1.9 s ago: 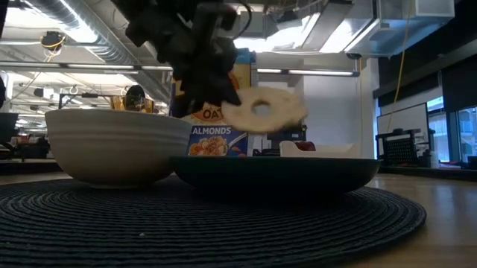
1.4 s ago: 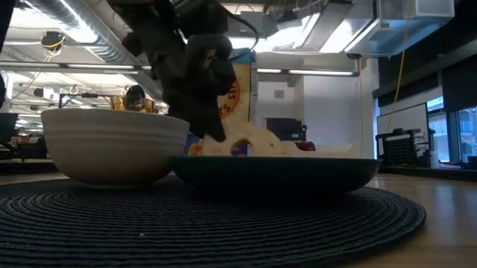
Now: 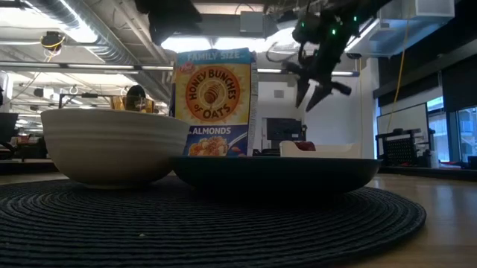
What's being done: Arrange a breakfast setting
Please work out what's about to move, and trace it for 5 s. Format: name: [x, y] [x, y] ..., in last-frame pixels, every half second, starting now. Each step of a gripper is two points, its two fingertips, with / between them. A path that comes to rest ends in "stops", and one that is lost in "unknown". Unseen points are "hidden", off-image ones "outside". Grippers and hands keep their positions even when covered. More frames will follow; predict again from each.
robot's left gripper: [201, 34]/[201, 24] [189, 55]/[190, 46] [190, 57]/[191, 50] [191, 57]/[191, 50] [190, 58]/[191, 51] [189, 59]/[189, 52] stops
robot's right gripper: [296, 108]/[304, 111] [298, 124]/[306, 126] [294, 120]/[302, 123] [291, 134]/[298, 137] [300, 136]/[306, 138] [300, 135]/[305, 138] [302, 139]/[303, 140] [302, 135]/[302, 135] [302, 131]/[302, 131] [290, 133]/[295, 136] [292, 138]/[295, 140]

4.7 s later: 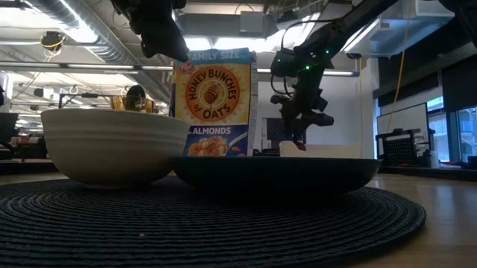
red apple: [297, 152] [297, 152] [292, 150] [294, 120] [295, 90] [314, 111] [318, 137] [312, 142] stops
robot's left gripper: [187, 61]/[187, 54] [187, 62]/[187, 55] [187, 63]/[188, 57] [186, 65]/[187, 59] [188, 64]/[191, 56] [189, 63]/[194, 56] [187, 65]/[194, 58] [178, 69]/[189, 61] [155, 74]/[166, 69] [143, 68]/[150, 66] [142, 66]/[145, 60]
robot's right gripper: [288, 137]/[294, 140] [295, 139]/[296, 140] [292, 137]/[292, 137] [294, 108]/[294, 108] [299, 71]/[299, 71] [312, 72]/[312, 72] [314, 102]/[314, 102] [319, 107]/[325, 111] [283, 31]/[297, 46] [270, 2]/[283, 18] outside

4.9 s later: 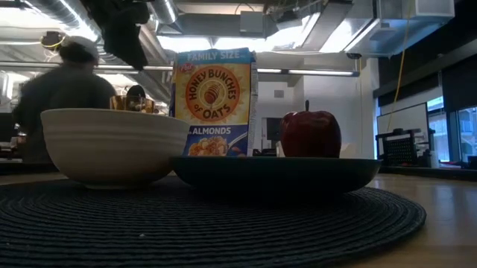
orange cup: hidden hidden hidden hidden hidden hidden hidden hidden hidden [206, 111] [205, 138]
robot's left gripper: [142, 69]/[145, 65] [132, 66]/[134, 64] [132, 85]/[132, 85] [124, 77]/[127, 76] [65, 32]/[61, 15] outside outside outside [44, 4]/[44, 4] [195, 85]/[195, 85] [201, 130]/[201, 130]

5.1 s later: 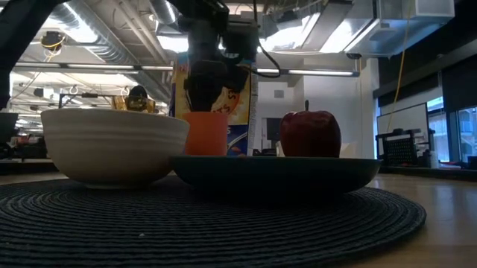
metal spoon: [138, 128] [138, 128] [138, 128] [139, 125] [140, 123] [143, 95] hidden [54, 58] [43, 116] [39, 162] [33, 177]
dark green plate: [275, 176] [275, 176] [275, 176] [275, 176] [275, 176] [275, 176] [275, 176] [275, 176] [283, 176] [290, 176] [290, 176]
round dark woven placemat: [194, 222] [194, 222] [194, 222] [194, 222] [194, 222] [194, 222] [194, 222] [194, 222] [206, 223] [216, 224] [216, 224]
robot's left gripper: [200, 132]/[201, 131] [203, 96]/[205, 93] [168, 42]/[167, 37] [140, 84]/[139, 82] [132, 100]/[132, 98] [139, 68]/[139, 68] outside [69, 26]/[69, 26] [62, 116]/[62, 116] [71, 140]/[71, 137] [77, 140]/[76, 127]

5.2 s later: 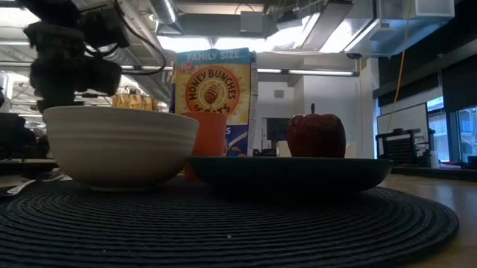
metal spoon: [31, 184] [30, 184] [28, 184] [27, 184] [21, 185] [19, 181] [18, 161] [18, 141] [32, 143] [53, 159] [49, 169]
robot's left gripper: [64, 134]/[63, 122] [48, 161]/[48, 157] [59, 161]/[59, 160] [60, 148]/[61, 146] [43, 156]/[44, 151] [46, 162]/[46, 159] [68, 148]/[68, 148] [40, 121]/[40, 121] [90, 110]/[90, 110] [100, 145]/[100, 145] [90, 153]/[94, 148]

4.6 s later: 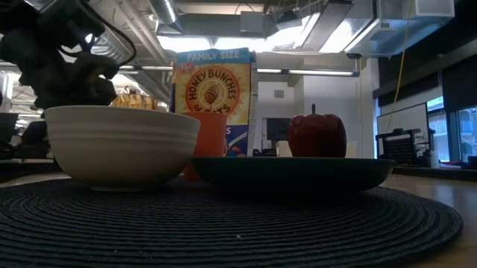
metal spoon: [57, 162] [47, 171] [37, 180] [40, 183] [47, 183] [43, 181] stops
white bowl: [122, 147] [122, 147] [122, 147] [130, 148] [135, 148] [125, 148] stops
round dark woven placemat: [219, 224] [219, 224] [219, 224] [226, 224] [224, 223] [204, 223] stops
robot's left gripper: [101, 148]/[101, 148] [84, 154]/[90, 146] [44, 137]/[45, 128] [34, 187]/[36, 181] [37, 198]/[42, 194] [32, 173]/[35, 171] outside/[0, 176] outside outside outside outside
robot's right gripper: outside outside outside outside outside [319, 35]/[330, 48] [336, 70]/[349, 79] [332, 68]/[344, 78] [325, 64]/[337, 75] stops

